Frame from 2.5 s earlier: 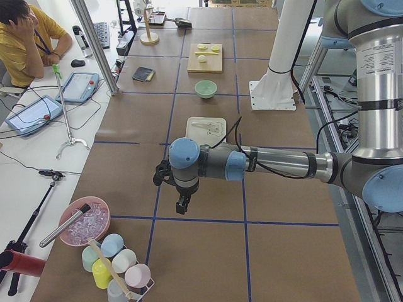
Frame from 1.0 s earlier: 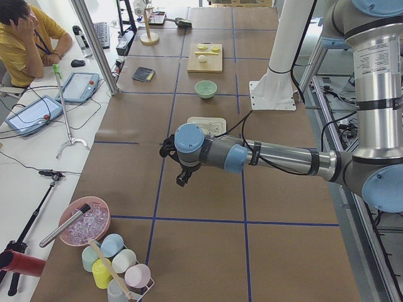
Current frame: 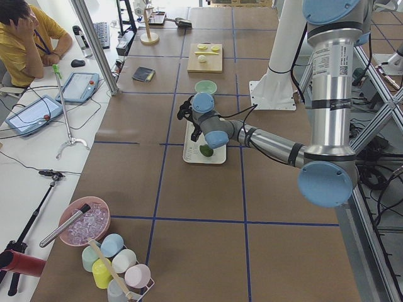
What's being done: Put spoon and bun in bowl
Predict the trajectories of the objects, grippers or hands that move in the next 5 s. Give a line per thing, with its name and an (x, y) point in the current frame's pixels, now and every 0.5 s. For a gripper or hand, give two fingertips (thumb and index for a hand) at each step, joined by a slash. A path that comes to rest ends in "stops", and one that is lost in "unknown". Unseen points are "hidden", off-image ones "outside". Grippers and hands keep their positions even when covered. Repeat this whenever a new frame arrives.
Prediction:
white spoon: hidden hidden hidden (200, 125) (200, 125) (200, 124) (200, 114) (201, 104) (200, 93) (199, 85) (198, 90)
hand on the left: (11, 21)/(19, 16) (11, 21)/(19, 16) (11, 21)/(19, 16) (11, 21)/(19, 16) (14, 23)/(20, 18) (18, 24)/(22, 19) (25, 24)/(29, 20) (33, 24)/(35, 20) (38, 24)/(40, 20) (34, 23)/(36, 18) (22, 20)/(19, 17)
robot's left gripper: (197, 138)/(205, 123) (196, 131)/(203, 118) (196, 128)/(203, 116) (198, 128)/(205, 117) (198, 129)/(203, 119) (198, 128)/(202, 122) (200, 126)/(201, 124) (201, 116)/(202, 114) (201, 91)/(201, 89) (199, 86)/(199, 83) (200, 89)/(199, 84)
robot's right gripper: (211, 5)/(210, 1) (211, 5)/(209, 2) (211, 7)/(209, 4) (210, 8)/(208, 5) (210, 10)/(208, 7) stops

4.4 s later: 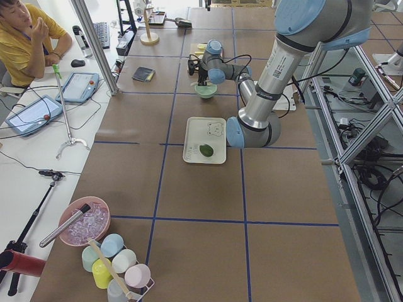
hand on the left: (37, 23)/(40, 18) (25, 21)/(24, 17) outside outside outside (2, 24)/(1, 19) (2, 24)/(2, 19) (1, 24)/(3, 18) (2, 24)/(5, 18) stops
robot's left gripper: (200, 86)/(199, 83) (199, 87)/(199, 84) (200, 91)/(200, 82) (197, 101)/(199, 92) (191, 112)/(195, 103) stops
robot's right gripper: (211, 11)/(209, 8) (211, 11)/(210, 9) (212, 12)/(210, 10) (208, 22)/(207, 20) (204, 45)/(205, 42) (202, 56)/(202, 51) (204, 60)/(204, 54) (205, 61)/(205, 55) (205, 62)/(205, 57) (205, 62)/(205, 58) (202, 62)/(202, 59)

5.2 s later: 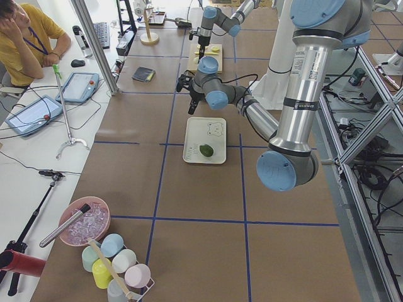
robot's left gripper: (190, 114)/(194, 103) (191, 115)/(195, 105) (191, 115)/(195, 105) (191, 115)/(194, 105) (191, 116)/(194, 106) (191, 121)/(196, 111) (182, 139)/(190, 129) (172, 164)/(183, 155) (174, 186)/(185, 173) (181, 197)/(192, 179) (190, 207)/(193, 185)
robot's right gripper: (201, 64)/(201, 61) (207, 81)/(208, 78) (209, 85)/(210, 83) (209, 86)/(210, 83) (209, 85)/(211, 81) (207, 77)/(210, 72) (208, 54)/(209, 49) (208, 31)/(207, 26) (209, 13)/(207, 8) (212, 8)/(209, 3) (213, 8)/(211, 4)

